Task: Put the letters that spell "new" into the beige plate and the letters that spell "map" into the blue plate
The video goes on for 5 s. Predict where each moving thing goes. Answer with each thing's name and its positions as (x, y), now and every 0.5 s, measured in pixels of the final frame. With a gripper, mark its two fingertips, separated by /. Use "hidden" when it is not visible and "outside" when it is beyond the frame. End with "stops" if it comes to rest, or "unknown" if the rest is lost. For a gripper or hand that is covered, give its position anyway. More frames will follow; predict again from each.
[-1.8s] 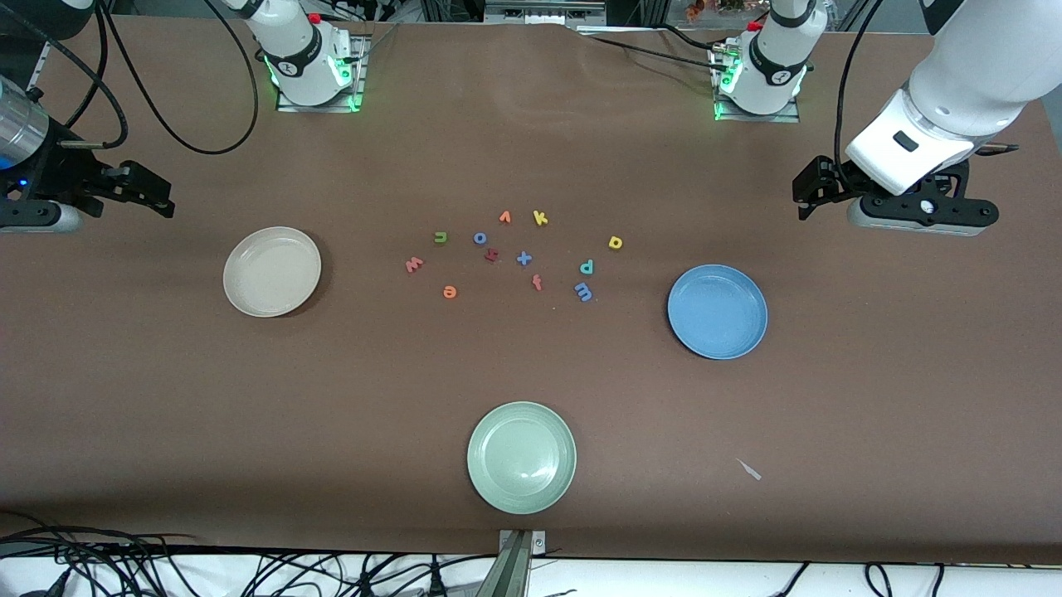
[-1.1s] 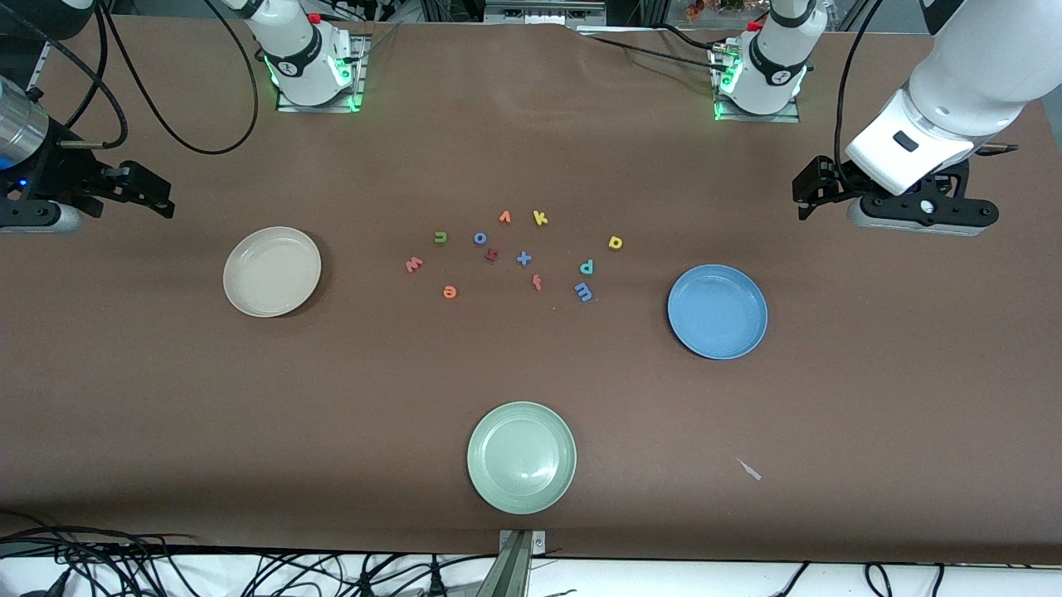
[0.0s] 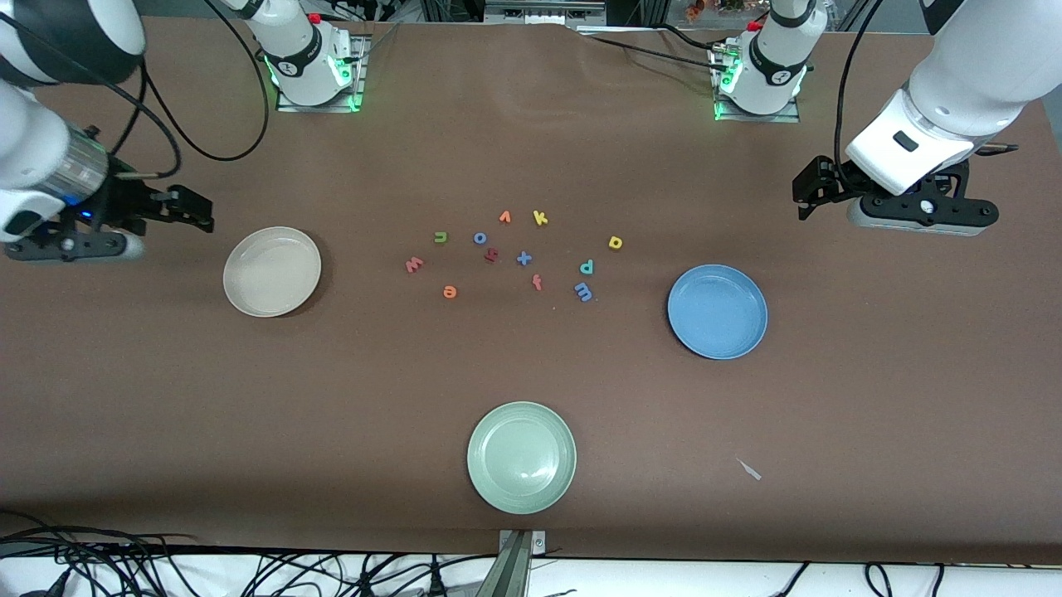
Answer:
robot's left gripper: (802, 214)/(872, 220) (802, 214)/(872, 220) (776, 218)/(843, 227) (707, 262)/(762, 273) (642, 286)/(693, 284) (586, 304)/(629, 290) (565, 298)/(603, 279) (564, 291)/(588, 280) (568, 293)/(591, 284) (573, 291)/(584, 287) (634, 295)/(647, 292)
robot's right gripper: (144, 229)/(206, 226) (230, 255)/(286, 253) (312, 260)/(360, 274) (365, 252)/(402, 271) (392, 248)/(423, 271) (398, 250)/(428, 272) (399, 251)/(428, 273) (403, 256)/(426, 273) (411, 266)/(420, 272) (398, 263)/(408, 270) (325, 260)/(338, 262)

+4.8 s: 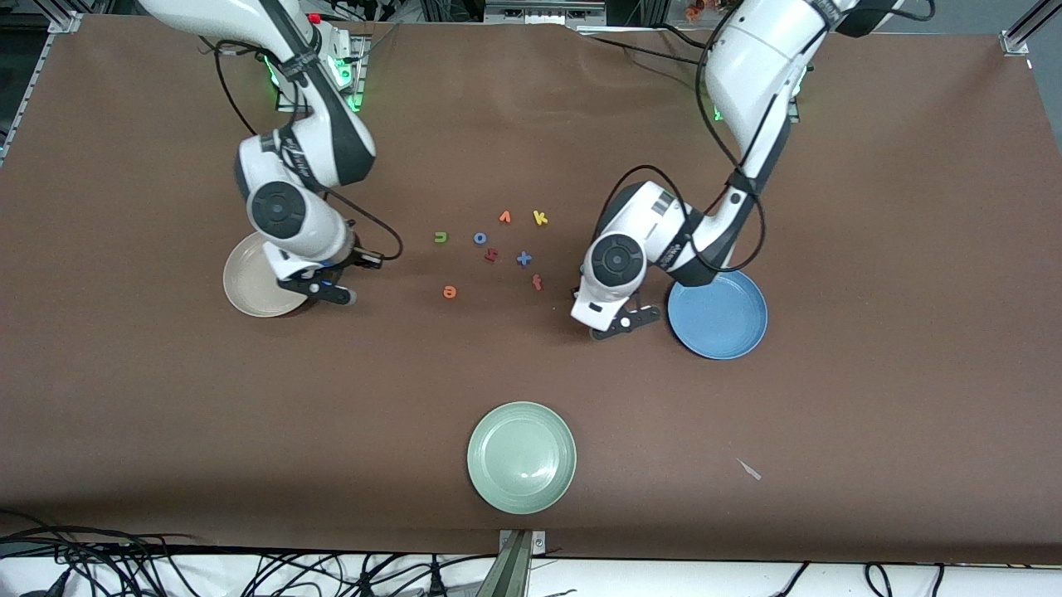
robot's left gripper: (596, 292)/(608, 288) (680, 308)/(693, 307) (685, 310)/(718, 308) (614, 276)/(659, 274) (566, 261)/(608, 265) (570, 259)/(597, 263) (578, 263)/(589, 265) (578, 264)/(590, 265) (607, 270)/(620, 272) (686, 296)/(700, 300) (702, 290)/(714, 293)
robot's right gripper: (357, 260)/(369, 264) (294, 265)/(307, 265) (272, 277)/(289, 277) (292, 282)/(337, 283) (364, 280)/(408, 287) (409, 286)/(452, 294) (428, 288)/(469, 295) (432, 287)/(469, 293) (440, 288)/(462, 291) (444, 290)/(456, 292) (407, 286)/(421, 288)

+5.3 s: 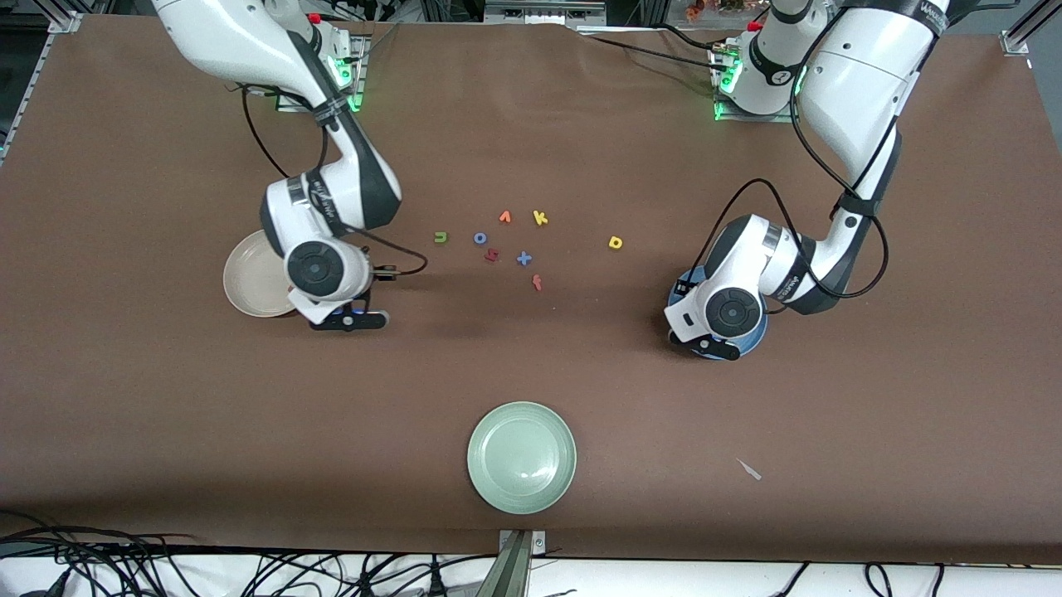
robot's left gripper: (694, 288)/(724, 296) (624, 257)/(667, 270) (594, 232)/(628, 245) (601, 234)/(634, 246) (602, 235)/(633, 246) (609, 238)/(624, 243) (610, 239)/(622, 243) (627, 241)/(639, 245) (704, 269)/(717, 275) (728, 297)/(742, 306) (717, 295)/(754, 321)
robot's right gripper: (357, 275)/(371, 275) (295, 273)/(309, 272) (275, 265)/(289, 262) (281, 263)/(320, 255) (353, 251)/(397, 246) (407, 247)/(449, 243) (416, 245)/(456, 244) (423, 238)/(457, 238) (430, 238)/(450, 238) (435, 238)/(447, 238) (406, 243)/(419, 242)

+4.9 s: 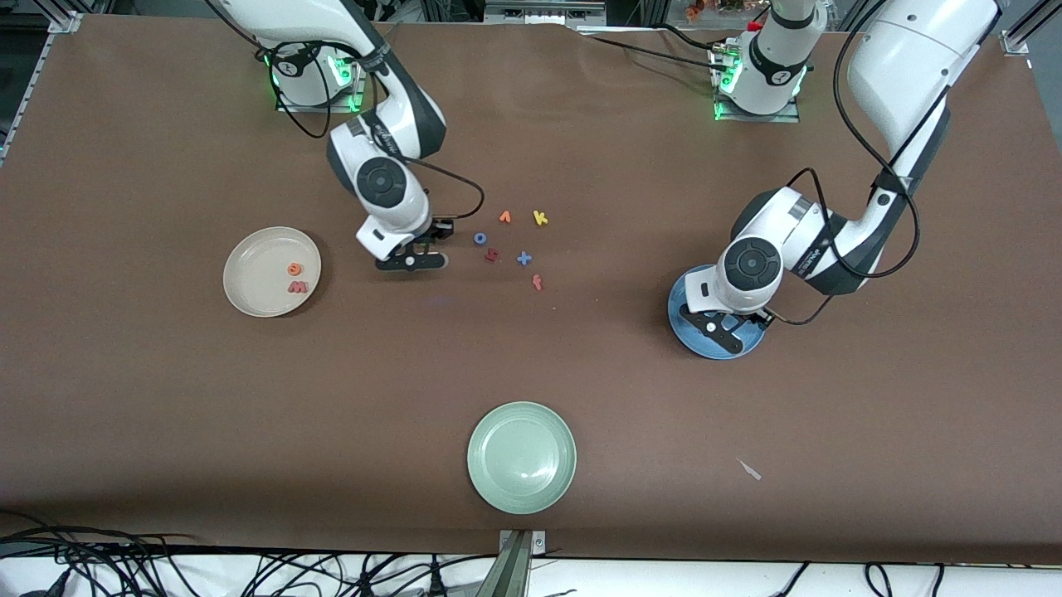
robot's left gripper: (719, 295)/(752, 318) (723, 278)/(772, 304) (772, 257)/(837, 279) (859, 231)/(931, 241) (863, 232)/(931, 238) (860, 224)/(927, 231) (872, 222)/(939, 227) (865, 217)/(932, 224) stops
robot's right gripper: (420, 240)/(432, 240) (332, 259)/(345, 257) (275, 267)/(288, 265) (252, 263)/(293, 257) (233, 232)/(286, 220) (214, 233)/(271, 220) (156, 221)/(222, 208) (110, 204)/(178, 197) (101, 202)/(171, 197) stops

